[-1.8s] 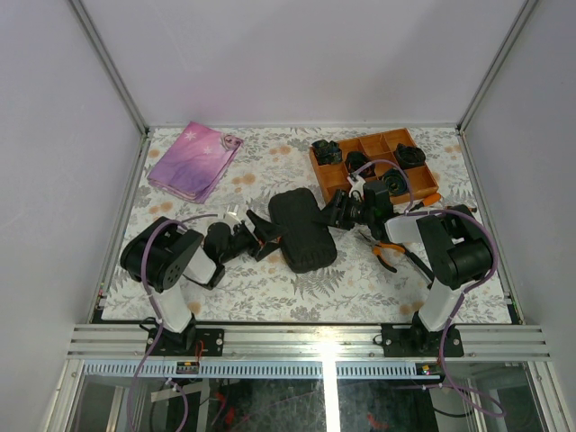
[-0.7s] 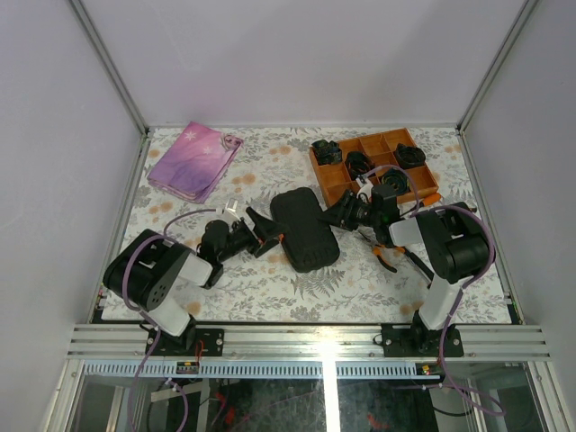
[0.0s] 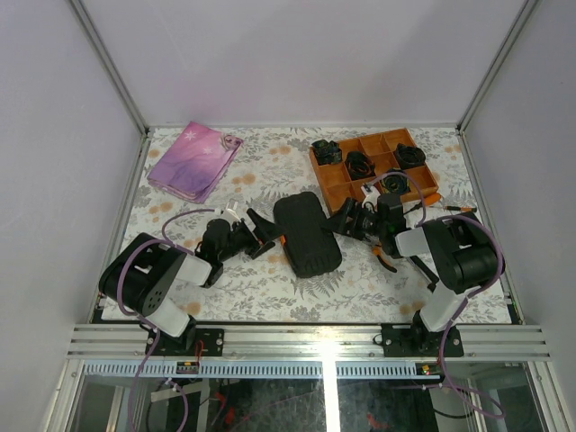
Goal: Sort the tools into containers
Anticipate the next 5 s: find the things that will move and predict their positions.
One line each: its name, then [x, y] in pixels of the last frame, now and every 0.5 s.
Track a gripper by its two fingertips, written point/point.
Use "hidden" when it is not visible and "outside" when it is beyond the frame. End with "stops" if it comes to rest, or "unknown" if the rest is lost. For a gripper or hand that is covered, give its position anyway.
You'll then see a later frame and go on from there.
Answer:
black tool case: [307, 235] [306, 235] [304, 234] [303, 232] [301, 228] [301, 228] [301, 227] stops
robot's right gripper: [321, 224]/[335, 229] [315, 231]/[327, 233] [315, 227]/[326, 230] [316, 224]/[325, 229] [315, 222]/[324, 228] stops

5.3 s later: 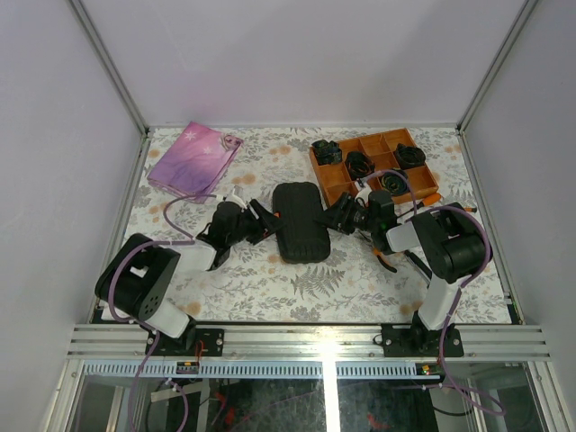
robot's left gripper: [273, 227]/[282, 219] [264, 233]/[279, 221] [259, 228]/[272, 215] [261, 227]/[273, 214] [261, 229]/[274, 216] [264, 228]/[276, 214] [270, 227]/[279, 213] [277, 224]/[285, 211] stops
robot's right gripper: [316, 219]/[324, 223] [317, 219]/[324, 223] [319, 223]/[336, 229] [311, 220]/[325, 223] stops

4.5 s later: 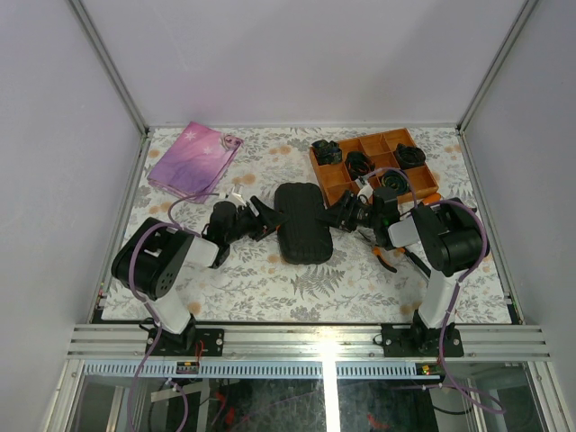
robot's left gripper: [277, 222]/[286, 213] [277, 222]/[287, 213] [272, 222]/[284, 215] [269, 220]/[281, 214] [264, 216]/[282, 208] [266, 222]/[283, 214] [266, 226]/[284, 213] [271, 226]/[287, 213] [275, 229]/[291, 216] stops

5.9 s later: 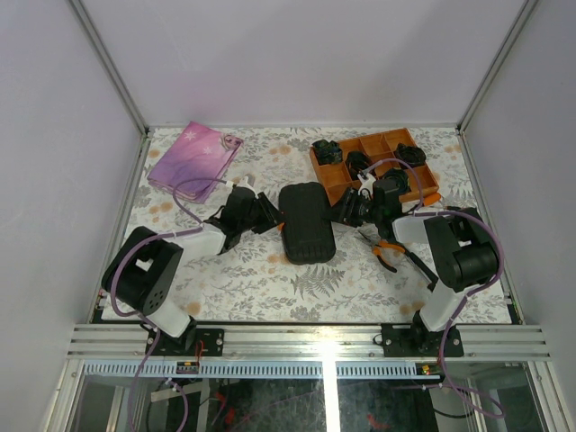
black tool case: [307, 223] [306, 224] [306, 224] [306, 224] [307, 224] [305, 228] [303, 232] [302, 238] stops
robot's left gripper: [278, 219]/[284, 216] [275, 220]/[282, 216] [262, 230]/[270, 224] [262, 229]/[268, 225] [267, 231]/[273, 228] [269, 231]/[270, 230] [266, 234]/[267, 234] [264, 254]/[265, 254] [263, 259]/[264, 258] stops
robot's right gripper: [324, 216]/[331, 218] [324, 215]/[331, 218] [324, 216]/[331, 218] [324, 215]/[331, 218] [325, 215]/[331, 217] [326, 215]/[334, 217] [331, 215]/[354, 214] [295, 243]/[320, 227] [285, 263]/[306, 241] [284, 262]/[305, 240] [290, 248]/[313, 226]

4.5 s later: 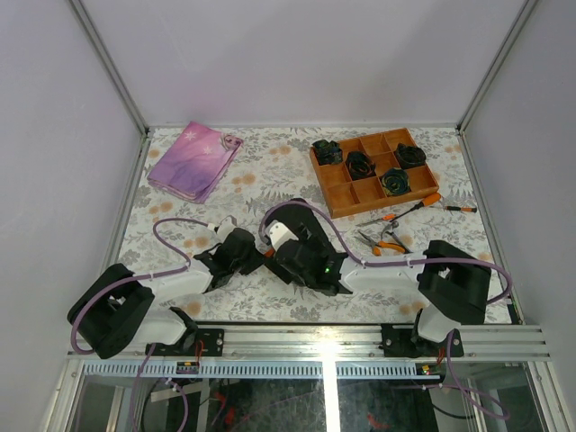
black tool case: [301, 241] [300, 239] [296, 239] [292, 239] [290, 241] [291, 243] [291, 243] [291, 243] [291, 243] [287, 244] [284, 245]
robot's left gripper: [263, 259]/[264, 258] [262, 259]/[263, 258] [255, 262]/[256, 261] [237, 266]/[238, 265] [228, 266]/[231, 264] [223, 265]/[230, 260] [219, 260]/[229, 254] [219, 261]/[229, 254] [218, 260]/[231, 253] [229, 252]/[241, 247] [238, 251]/[247, 248]
robot's right gripper: [284, 262]/[305, 240] [290, 246]/[315, 225] [319, 211]/[348, 199] [336, 210]/[363, 205] [338, 224]/[364, 218] [342, 227]/[367, 223] [345, 233]/[367, 230] [344, 234]/[366, 231] [341, 238]/[360, 236] [343, 238]/[356, 237] [342, 244]/[348, 245]

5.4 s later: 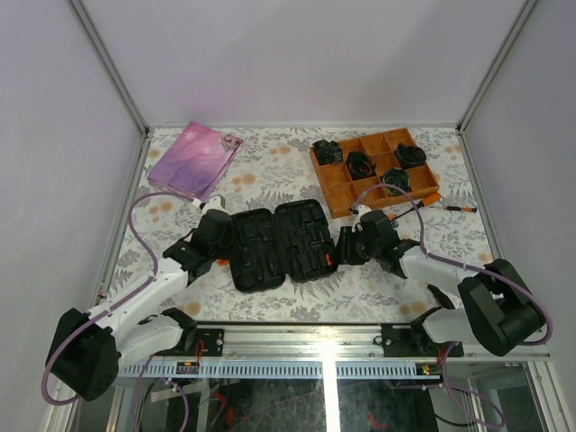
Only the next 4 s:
black tool case: [281, 246] [281, 246] [276, 246] [271, 246] stops
orange-handled pliers: [384, 250] [384, 250] [384, 250] [384, 250] [383, 250] [379, 251] [374, 248] [365, 240] [339, 245]
robot's left gripper: [239, 245]/[249, 242] [242, 251]/[252, 248] [230, 254]/[241, 249] [227, 254]/[238, 248] [227, 250]/[238, 244] [226, 248]/[238, 241] [226, 248]/[238, 241] [230, 256]/[242, 250] [246, 246]/[257, 240]
robot's right gripper: [330, 257]/[338, 257] [355, 237]/[372, 238] [375, 246]/[391, 249] [370, 249]/[386, 250] [367, 255]/[381, 255] [370, 257]/[375, 257] [368, 251]/[370, 251] [358, 244]/[360, 244] [330, 249]/[331, 249]

